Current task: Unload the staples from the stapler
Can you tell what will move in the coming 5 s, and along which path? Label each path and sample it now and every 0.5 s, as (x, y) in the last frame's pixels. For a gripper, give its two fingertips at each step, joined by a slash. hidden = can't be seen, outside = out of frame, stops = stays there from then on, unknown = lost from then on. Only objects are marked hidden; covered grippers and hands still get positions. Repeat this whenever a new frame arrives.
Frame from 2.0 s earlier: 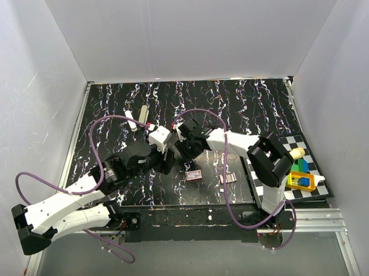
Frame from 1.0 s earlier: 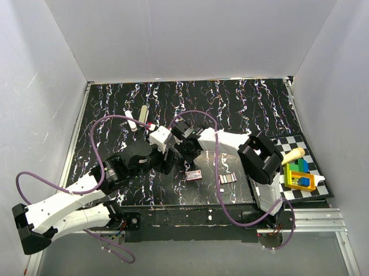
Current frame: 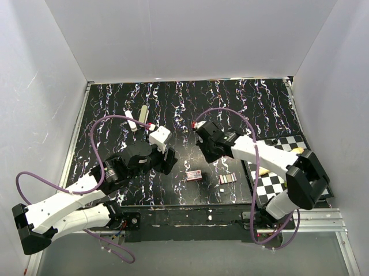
robot's right gripper: (207, 159)/(209, 158) (222, 168)/(224, 167) (228, 173)/(230, 173) (228, 175)/(230, 175) (227, 177)/(229, 176) (227, 177)/(231, 176) (227, 176)/(232, 175) (221, 175)/(226, 174) (217, 190)/(221, 188) (222, 197)/(227, 195) (222, 196)/(228, 194)

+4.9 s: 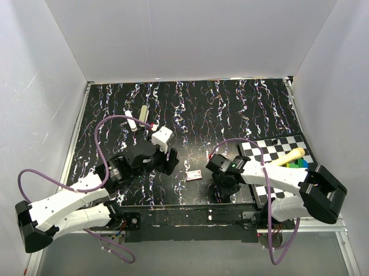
short silver staple strip: hidden hidden (221, 190) (221, 190) hidden hidden hidden hidden hidden hidden (229, 178)
robot's right gripper: (223, 197)/(228, 194) (220, 193)/(226, 191) (218, 190)/(224, 188) (218, 190)/(223, 188) (216, 192)/(221, 190) (216, 192)/(220, 190) (218, 190)/(220, 190) (222, 180)/(224, 180) (227, 176)/(229, 175) stops

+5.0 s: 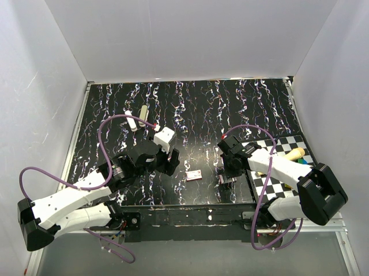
small inner tray of staples: (228, 178) (228, 178) (228, 178) (228, 178) (228, 178) (228, 178) (228, 178) (227, 178) (226, 178) (225, 178) (221, 174)
short silver staple strip: (229, 178) (229, 178) (229, 178) (229, 178) (229, 178) (229, 178) (229, 178) (229, 178) (228, 178) (227, 178) (222, 174)
robot's left gripper: (166, 153)/(179, 161) (166, 153)/(179, 161) (166, 153)/(179, 161) (166, 153)/(179, 161) (167, 155)/(180, 163) (167, 155)/(180, 163) (167, 155)/(180, 163) (167, 155)/(180, 163) (167, 155)/(179, 163) (169, 159)/(181, 166) (174, 164)/(179, 167)
robot's right gripper: (228, 177)/(230, 176) (229, 177)/(231, 176) (228, 177)/(232, 176) (230, 172)/(236, 172) (233, 173)/(238, 173) (233, 175)/(237, 175) (232, 176)/(235, 175) (232, 176)/(235, 176) (233, 176)/(233, 176) (232, 176)/(232, 176) (227, 172)/(227, 172)

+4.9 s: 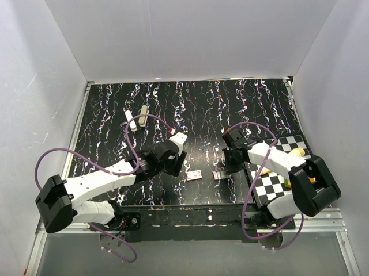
small inner tray of staples: (221, 175) (216, 171) (213, 172) (210, 172) (209, 172) (208, 172) (209, 173) (210, 173) (210, 175) stops
short silver staple strip: (223, 175) (218, 171) (214, 172) (212, 172) (210, 172) (210, 172) (211, 173) (212, 173) (211, 175) stops
robot's left gripper: (173, 163)/(181, 166) (179, 170)/(180, 170) (181, 175)/(182, 175) (183, 176)/(184, 176) stops
robot's right gripper: (228, 172)/(228, 172) (223, 169)/(223, 169) (218, 169)/(218, 169) (215, 169)/(215, 169) (214, 170)/(214, 170) (214, 170)/(214, 170) (214, 171)/(214, 171) (214, 172)/(214, 172) stops

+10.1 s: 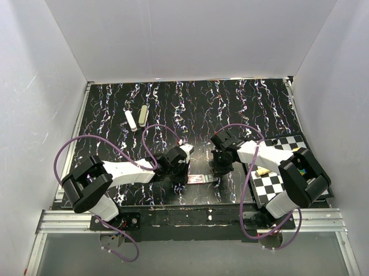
small inner tray of staples: (210, 178) (208, 178) (203, 178) (200, 178) (199, 178) (199, 178) (199, 179) (198, 179) hidden hidden hidden
robot's right gripper: (215, 176)/(215, 176) (214, 175)/(214, 175) (209, 176)/(209, 176) (205, 176)/(205, 176) (204, 175)/(207, 175) (208, 172)/(209, 172) (209, 175)/(209, 175) (207, 178)/(207, 178) (203, 178)/(203, 178) (200, 178)/(200, 178) (205, 170)/(205, 169)

